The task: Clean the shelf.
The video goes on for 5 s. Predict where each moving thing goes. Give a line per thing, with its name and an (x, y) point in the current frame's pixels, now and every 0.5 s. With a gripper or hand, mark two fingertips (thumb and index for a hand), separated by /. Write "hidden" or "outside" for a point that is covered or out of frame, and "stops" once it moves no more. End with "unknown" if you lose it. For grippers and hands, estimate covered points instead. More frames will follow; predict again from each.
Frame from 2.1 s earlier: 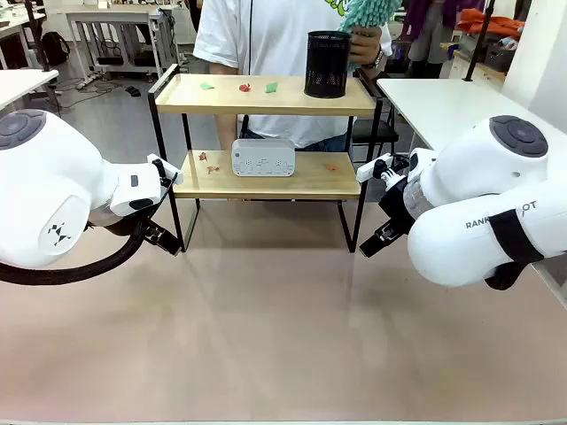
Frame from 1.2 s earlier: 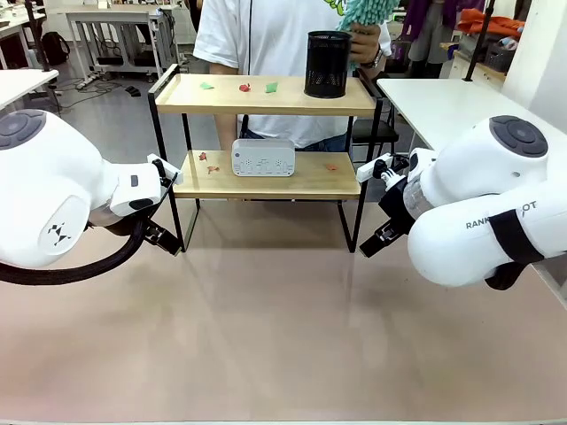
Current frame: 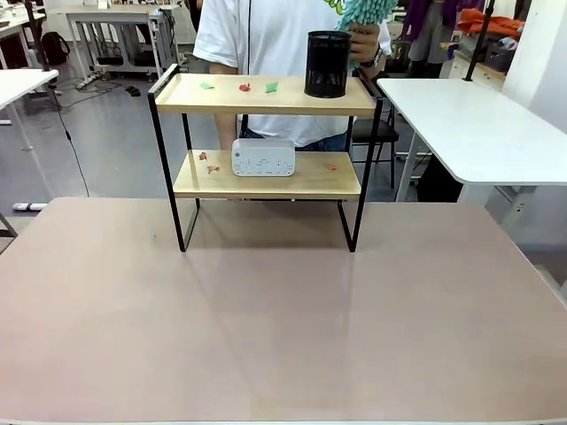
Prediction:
teal microfiber duster: (366, 6) (377, 14) (413, 37) (448, 98) (454, 104) (454, 107) (453, 109) stops
human hand: (355, 21)/(350, 27) (363, 29)/(355, 35) (383, 55)/(363, 66) (418, 87)/(410, 107) (424, 88)/(422, 111) (426, 86)/(426, 111) stops
robot's right gripper: outside/(563, 162) outside outside outside outside outside outside (533, 133)/(564, 70) (501, 123)/(509, 64) (480, 153)/(474, 99) (479, 154)/(474, 100)

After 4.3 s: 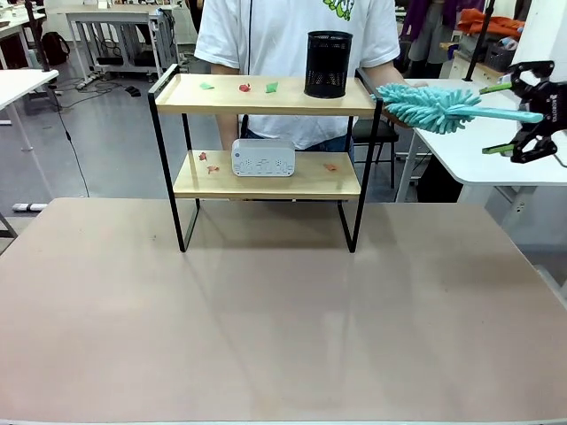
teal microfiber duster: (450, 109) (450, 110) (449, 111) (449, 112) (448, 110) (451, 114) (459, 116) (496, 112) (529, 111) (528, 117) (528, 120)
human hand: (426, 84)/(428, 112) (426, 85)/(427, 113) (425, 85)/(427, 113) (424, 86)/(426, 113) (424, 85)/(426, 113) (424, 89)/(424, 118) (416, 146)/(408, 163) (372, 173)/(369, 184) (325, 166)/(328, 178) (306, 154)/(305, 165) (272, 137)/(279, 140)
robot's right gripper: (487, 149)/(483, 94) (478, 153)/(473, 100) (479, 150)/(476, 96) (471, 133)/(470, 112) (474, 116)/(474, 115) (472, 120)/(473, 113) (475, 122)/(475, 115) outside outside stops

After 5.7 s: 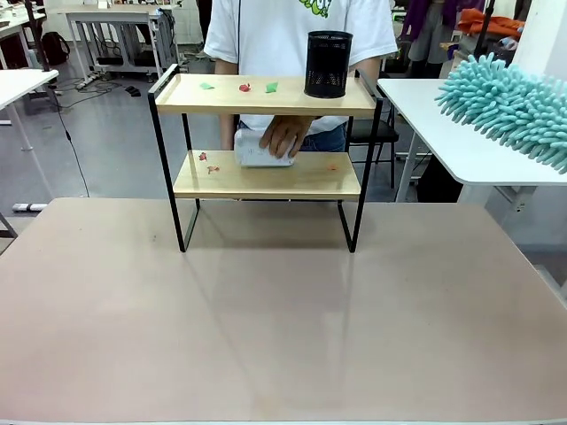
teal microfiber duster: (528, 120) (528, 120) (530, 128) (486, 155) (431, 186) (399, 197) (383, 194) (369, 182) (356, 168) (354, 175) (354, 176)
white power strip: (264, 148) (263, 29) (254, 19) (256, 12) (260, 7) (269, 4) (283, 2) (284, 2) (283, 3) stops
human hand: (262, 146)/(272, 155) (265, 30)/(260, 32) (263, 14)/(254, 15) (266, 7)/(257, 7) (270, 2)/(261, 2) (278, 0)/(270, 0) (291, 0)/(282, 0) (292, 0)/(283, 0) (290, 0)/(281, 0) stops
robot's right gripper: outside outside outside outside (515, 258)/(510, 259) (459, 240)/(454, 241) (433, 239)/(427, 239) (393, 216)/(387, 216) (374, 205)/(368, 204) (371, 217)/(365, 216) (373, 218)/(367, 217)

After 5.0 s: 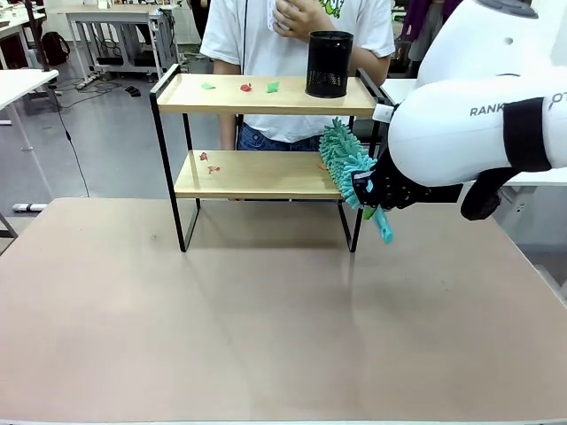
teal microfiber duster: (354, 176) (329, 176) (303, 175) (278, 174) (255, 175) (232, 175) (216, 176) (252, 179) (359, 204) (492, 189) (515, 168)
white power strip: (280, 4) (280, 5) (279, 6) (279, 6) (279, 7) (279, 7) (279, 7) (279, 7) (277, 12) (273, 58) (270, 103)
red paper scrap: (203, 157) (203, 157) (203, 157) (203, 161) (201, 185) (200, 209) (198, 228) stops
pink paper scrap: (213, 169) (213, 169) (213, 169) (210, 175) (195, 202) (180, 230) (168, 252) stops
orange paper scrap: (324, 166) (299, 167) (273, 168) (250, 174) (237, 198) (224, 222) (214, 242) stops
human hand: (286, 0)/(277, 0) (286, 0)/(277, 0) (286, 0)/(277, 0) (285, 0)/(277, 0) (286, 0)/(278, 0) (287, 0)/(279, 0) (287, 0)/(280, 0) (286, 0)/(279, 0) (285, 5)/(278, 6) (276, 56)/(270, 62) (270, 92)/(276, 103)
robot's right gripper: (373, 218)/(367, 217) (367, 214)/(361, 213) (329, 215)/(323, 215) (300, 212)/(294, 213) (264, 216)/(258, 217) (240, 219)/(234, 220) (256, 213)/(250, 213) (272, 212)/(266, 212) (426, 245)/(422, 243) outside outside

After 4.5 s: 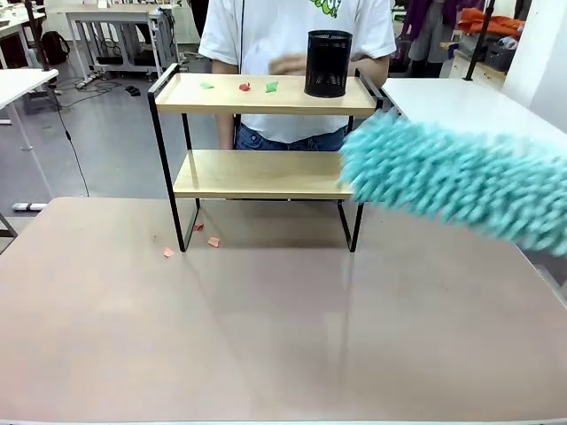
teal microfiber duster: (492, 189) (515, 168) (538, 148) (542, 143) (542, 143) (542, 142) (525, 123) (491, 113) (454, 116) (439, 91) (403, 42)
white power strip: (273, 58) (270, 103) (267, 147) (267, 156) stops
black mesh pen holder: (327, 65) (327, 65) (327, 65) (327, 58) (327, 48) (294, 5) (276, 1) (280, 1) (288, 0) (307, 0) (310, 0)
human hand: (276, 56)/(270, 62) (270, 92)/(276, 103) (264, 128)/(281, 143) (275, 97)/(311, 96) (303, 42)/(352, 20) (280, 1)/(299, 0) (265, 0)/(272, 0) (271, 0)/(279, 0) (283, 0)/(293, 0) (303, 0)/(316, 0) (308, 0)/(320, 0)
robot's right gripper: outside outside outside outside outside outside outside (498, 154)/(495, 147) (496, 157)/(493, 151) (475, 132)/(471, 125) (423, 72)/(416, 66)

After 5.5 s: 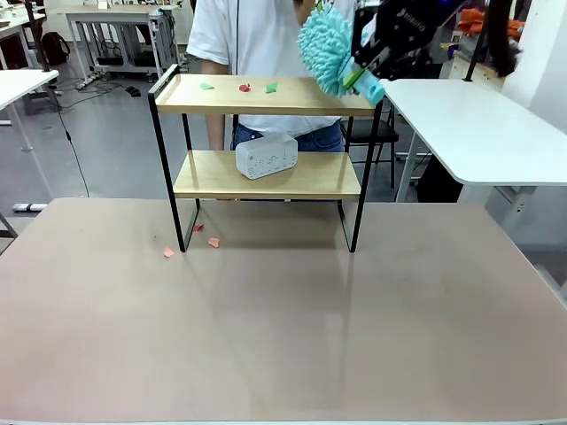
teal microfiber duster: (338, 55) (308, 71) (274, 74) (258, 76) (261, 80) (263, 83) (353, 94) (499, 115) (524, 150) (519, 189) (516, 220)
black mesh pen holder: hidden hidden hidden hidden hidden hidden hidden (313, 0) (317, 20) (322, 45) (326, 65)
light green paper scrap: (206, 86) (206, 86) (206, 86) (219, 115) (249, 189) (280, 263) (286, 278) stops
green paper scrap: (271, 87) (266, 87) (246, 88) (230, 126) (239, 216) (247, 306) (249, 324) stops
red paper scrap: (245, 88) (245, 88) (234, 88) (216, 121) (213, 202) (209, 284) (208, 300) stops
human hand: outside outside outside outside outside outside outside (306, 0)/(322, 0) (314, 25)/(323, 29) (323, 56)/(324, 66) (331, 81)/(325, 96)
robot's right gripper: (355, 89)/(349, 85) (322, 104)/(316, 100) (298, 107)/(291, 104) (282, 112)/(276, 109) (314, 116)/(311, 114) (344, 106)/(341, 102) (419, 84)/(418, 77) outside outside stops

